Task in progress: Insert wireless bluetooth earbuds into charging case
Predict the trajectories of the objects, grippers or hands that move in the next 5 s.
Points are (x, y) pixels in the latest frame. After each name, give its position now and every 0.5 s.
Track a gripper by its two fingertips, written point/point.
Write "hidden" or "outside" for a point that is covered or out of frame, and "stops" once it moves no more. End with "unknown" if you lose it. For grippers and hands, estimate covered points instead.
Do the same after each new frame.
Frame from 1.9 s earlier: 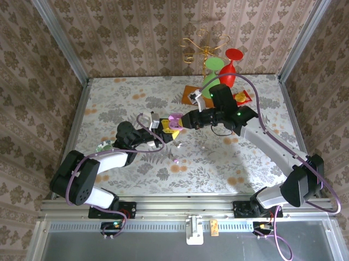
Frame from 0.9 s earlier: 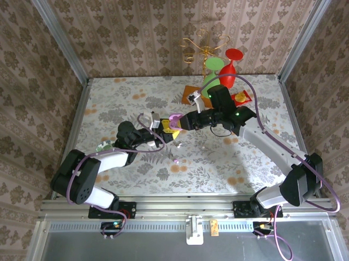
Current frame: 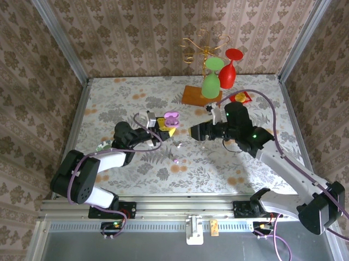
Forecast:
purple charging case: (172, 119) (165, 118) (160, 116) (161, 117) (161, 117) (161, 117) (161, 117) (161, 117) (160, 116) stops
left gripper: (169, 119)/(176, 128) (163, 117)/(170, 127) (159, 116)/(166, 126) (159, 117)/(166, 126) (160, 117)/(167, 126) (160, 117)/(167, 126) (160, 117)/(167, 126) (160, 117)/(167, 126) (159, 116)/(166, 125) stops
right gripper: (189, 129)/(189, 134) (176, 140)/(178, 144) (167, 149)/(170, 153) (171, 156)/(175, 159) (173, 160)/(178, 163) (173, 163)/(177, 165) (175, 162)/(178, 165) (176, 162)/(178, 164) (176, 145)/(177, 147) (175, 125)/(176, 127) (159, 117)/(160, 119)

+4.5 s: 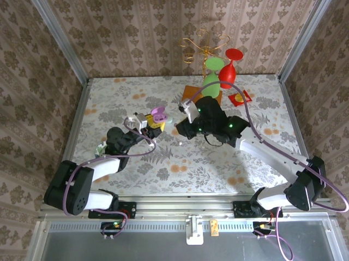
purple charging case: (159, 115) (159, 115) (158, 115) (158, 114) (158, 114) (160, 116) (163, 119) (164, 119) (165, 118) (165, 117) (169, 117)
left gripper: (157, 115)/(165, 123) (157, 115)/(165, 125) (157, 115)/(164, 124) (157, 114)/(164, 124) (156, 114)/(164, 123) (158, 116)/(166, 125) (161, 117)/(168, 126) (161, 116)/(168, 126) (162, 114)/(170, 123) (162, 112)/(171, 122) (161, 109)/(172, 125)
right gripper: (175, 125)/(176, 127) (159, 117)/(160, 119) (157, 117)/(158, 119) (155, 117)/(156, 120) (154, 118)/(156, 121) (157, 115)/(159, 119) (161, 112)/(163, 117) (163, 115)/(165, 119) (169, 113)/(174, 120) (167, 113)/(173, 120) (170, 114)/(175, 120)

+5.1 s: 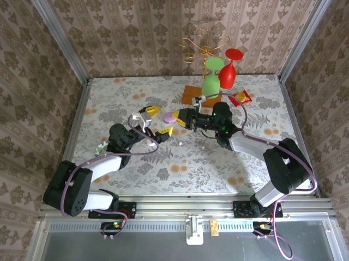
purple charging case: (170, 117) (206, 119) (224, 129) hidden hidden hidden hidden hidden hidden hidden hidden
left gripper: (160, 108)/(173, 127) (163, 120)/(176, 139) (161, 127)/(172, 143) (158, 129)/(167, 143) (155, 131)/(162, 143) (155, 134)/(161, 143) (161, 135)/(166, 145) (165, 136)/(170, 146) (168, 136)/(172, 146) (171, 137)/(176, 146) (173, 138)/(177, 146)
right gripper: (171, 114)/(176, 121) (208, 116)/(210, 122) (223, 126)/(226, 133) (217, 125)/(219, 133) (212, 124)/(212, 133) (208, 124)/(207, 133) (207, 124)/(206, 133) (205, 124)/(203, 134) (203, 125)/(200, 134) stops

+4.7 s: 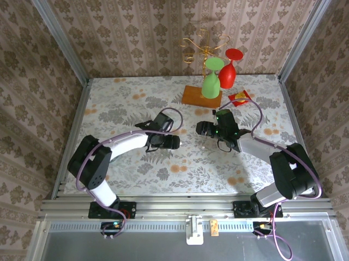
white charging case: hidden hidden hidden hidden (167, 123) hidden hidden (173, 117) (183, 123) (183, 129) (183, 129)
left gripper: (173, 138)/(177, 146) (173, 138)/(176, 146) (171, 133)/(174, 141) (167, 122)/(170, 129) (165, 118)/(168, 126) (164, 116)/(166, 125) (165, 115)/(167, 123) (167, 111)/(172, 119) (170, 116)/(181, 131) (183, 122)/(185, 136) (182, 125)/(186, 134)
right gripper: (201, 123)/(198, 133) (201, 123)/(198, 133) (199, 125)/(194, 135) (196, 129)/(184, 139) (180, 122)/(170, 129) (170, 119)/(165, 126) (169, 119)/(165, 125) (176, 115)/(173, 120) (187, 119)/(184, 125) (188, 125)/(185, 133) (188, 125)/(185, 133)

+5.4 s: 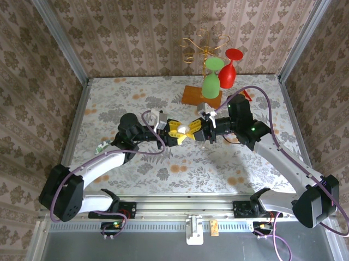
white charging case: (183, 129) (184, 130) (183, 132) (183, 134) (181, 136) (180, 136) (179, 136) stops
left gripper: (183, 125)/(187, 135) (184, 127)/(188, 136) (184, 128)/(186, 138) (183, 130)/(185, 139) (182, 132)/(183, 141) (180, 133)/(182, 142) (179, 133)/(181, 142) stops
right gripper: (188, 126)/(185, 133) (188, 125)/(186, 134) (197, 120)/(190, 128) (207, 114)/(195, 122) (206, 120)/(196, 127) (197, 134)/(195, 142) (197, 136)/(196, 144) (197, 139)/(196, 146) (197, 136)/(195, 143) (191, 136)/(190, 144) (188, 145)/(188, 152)

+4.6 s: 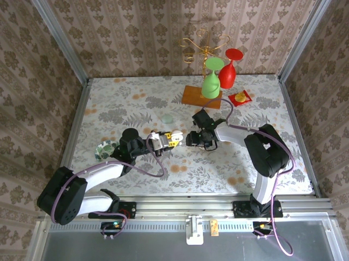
right gripper: (190, 136)/(189, 144) (187, 147)/(188, 155) (190, 155)/(191, 162) (196, 150)/(196, 158) (198, 151)/(201, 156) (198, 152)/(206, 154) (199, 154)/(210, 152) (200, 155)/(210, 153) (201, 156)/(209, 154) (202, 156)/(208, 154) (203, 156)/(207, 156)

